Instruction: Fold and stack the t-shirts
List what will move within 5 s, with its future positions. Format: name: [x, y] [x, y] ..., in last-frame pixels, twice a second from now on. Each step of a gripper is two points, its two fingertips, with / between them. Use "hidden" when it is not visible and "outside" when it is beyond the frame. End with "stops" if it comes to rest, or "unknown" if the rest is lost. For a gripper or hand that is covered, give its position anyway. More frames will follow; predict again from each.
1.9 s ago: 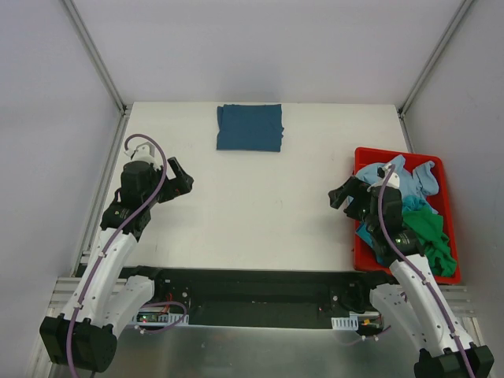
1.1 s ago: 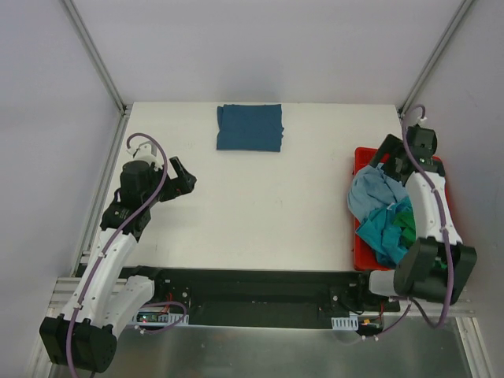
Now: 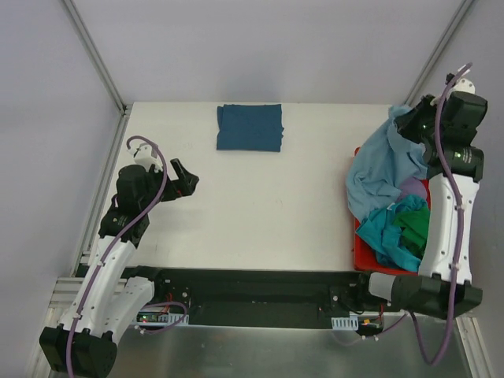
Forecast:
light blue printed t-shirt: [383, 167] [322, 156] [239, 165] [244, 183] [246, 191] [248, 190] [246, 162] [257, 181] [261, 192] stops
robot's left gripper: [172, 181]/[197, 177] [171, 182]/[196, 178] [165, 183]/[189, 177] [173, 192]/[197, 182] [174, 215]/[195, 202] [188, 202]/[188, 201] [151, 140]/[151, 139] [102, 113]/[102, 113] [164, 71]/[165, 71] [179, 127]/[204, 120] [201, 196]/[225, 188]
robot's right gripper: [398, 120]/[398, 120] [296, 73]/[296, 73] [258, 84]/[258, 84] [319, 195]/[319, 195] [315, 191]/[315, 191] [316, 191]/[317, 191] [343, 150]/[343, 150] [410, 142]/[410, 142] [356, 141]/[357, 141] [323, 159]/[350, 162] [293, 195]/[316, 195]

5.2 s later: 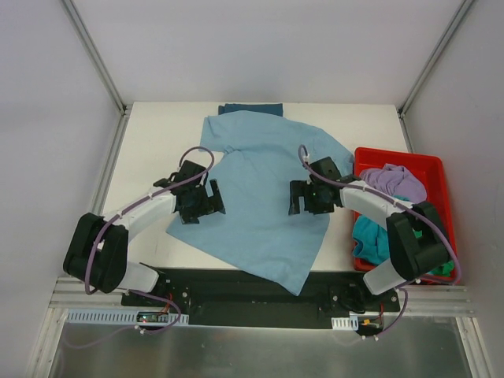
light blue printed t-shirt: [260, 194] [242, 188] [226, 187] [226, 187] [227, 187] [228, 187] [228, 187] [229, 189] [231, 190] stops
robot's left gripper: [200, 220]/[225, 211] [181, 191]/[201, 175] [156, 159]/[177, 143] [189, 203]/[212, 191] [189, 203]/[211, 191] [189, 203]/[211, 191] [187, 203]/[209, 190] [182, 202]/[203, 188] [179, 204]/[200, 190] [163, 232]/[184, 213] [166, 234]/[186, 216]
robot's right gripper: [290, 213]/[313, 212] [250, 232]/[271, 228] [234, 207]/[253, 201] [283, 196]/[305, 197] [302, 242]/[325, 245] [288, 210]/[311, 213] [276, 210]/[299, 213] [296, 257]/[319, 261] [294, 215]/[320, 216] [296, 207]/[321, 207] [291, 225]/[314, 225]

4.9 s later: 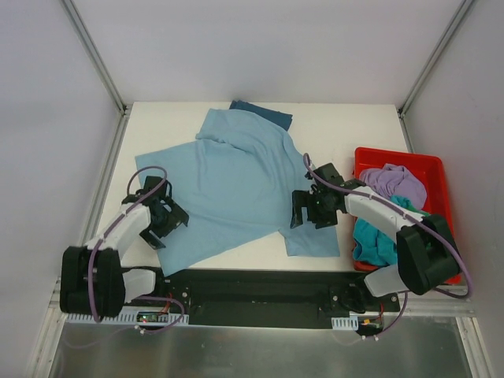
light blue printed t-shirt: [232, 190] [242, 182] [238, 182] [238, 182] [238, 182] [238, 182] [238, 182] [238, 182] [238, 182] [235, 175] [220, 143]
robot's left gripper: [164, 244]/[185, 225] [175, 185]/[195, 171] [145, 201]/[166, 182] [149, 229]/[160, 216] [155, 219]/[158, 215] [157, 217]/[158, 217] [156, 221]/[157, 220] [156, 221]/[156, 221] [155, 219]/[155, 219] [155, 205]/[155, 204] [125, 126]/[125, 126]
robot's right gripper: [292, 226]/[315, 227] [295, 218]/[318, 221] [301, 205]/[324, 209] [305, 209]/[329, 213] [307, 209]/[331, 213] [301, 225]/[326, 227] [310, 258]/[325, 259] [319, 258]/[323, 258] [319, 258]/[320, 258] [312, 221]/[312, 221] [347, 114]/[347, 114]

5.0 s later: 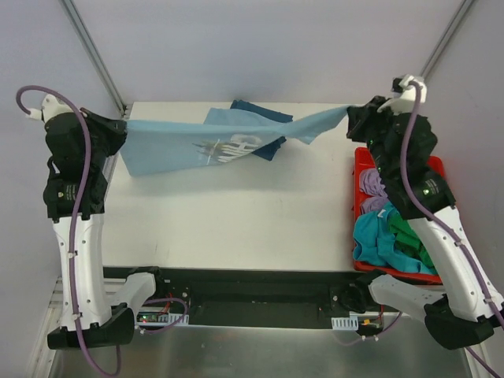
light blue printed t-shirt: [219, 140] [246, 130] [275, 171] [262, 186] [255, 207] [256, 205] [256, 209] [257, 214] stops
robot's left gripper: [122, 121]/[123, 121] [94, 81]/[95, 80] [74, 103]/[75, 103] [114, 70]/[115, 70] [179, 133]/[179, 132] [183, 138]/[183, 138] [178, 143]/[179, 143] [178, 155]/[178, 155] [177, 158]/[177, 158] [176, 171]/[179, 170] [170, 170]/[193, 159]
robot's right gripper: [351, 107]/[351, 107] [435, 33]/[435, 33] outside [459, 32]/[459, 32] [336, 113]/[336, 113] [324, 127]/[324, 127] [336, 138]/[336, 138] [340, 165]/[340, 165] [337, 195]/[337, 195] [331, 210]/[331, 210] [326, 187]/[326, 187]

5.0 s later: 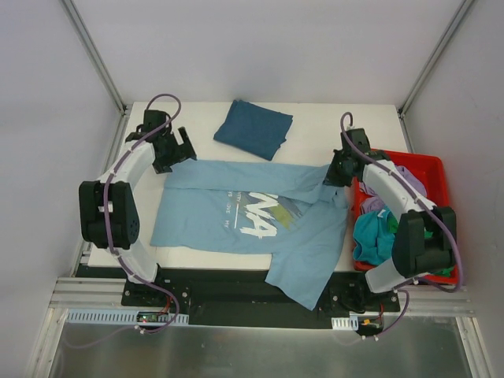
robot's left gripper: [174, 168]/[197, 158] [256, 173]/[279, 172] [300, 195]/[311, 195] [303, 193]/[310, 192] [303, 198]/[310, 199] [302, 198]/[308, 200] [300, 199]/[302, 200] [300, 195]/[300, 195] [298, 201]/[299, 201] [292, 216]/[293, 216] [283, 216]/[298, 228]
robot's right gripper: [326, 183]/[326, 183] [323, 167]/[323, 167] [319, 177]/[319, 177] [318, 177]/[318, 177] [320, 178]/[320, 178] [320, 178]/[320, 178] [320, 180]/[320, 180] [321, 175]/[321, 175] [323, 193]/[323, 193] [329, 213]/[329, 213] [324, 217]/[335, 224]

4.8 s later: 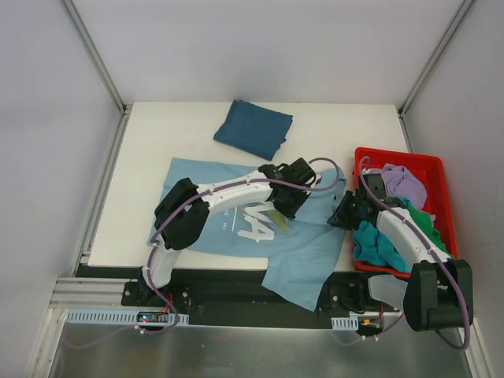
light blue printed t-shirt: [256, 218] [256, 218] [256, 218] [259, 209] [268, 197] [266, 197] [263, 197] stops
robot's left gripper: [292, 219]/[293, 219] [280, 201]/[301, 217] [211, 168]/[235, 165] [190, 170]/[212, 161] [200, 159]/[220, 149] [198, 158]/[218, 148] [190, 158]/[210, 148] [154, 196]/[177, 178] [158, 238]/[172, 220] [157, 233]/[163, 224] [160, 223]/[161, 222]
robot's right gripper: [328, 221]/[331, 223] [320, 200]/[341, 212] [303, 181]/[324, 190] [305, 169]/[326, 177] [314, 152]/[334, 161] [313, 152]/[333, 160] [311, 152]/[333, 156] [322, 170]/[350, 170] [314, 198]/[338, 202] [315, 198]/[338, 203] [311, 212]/[334, 214]

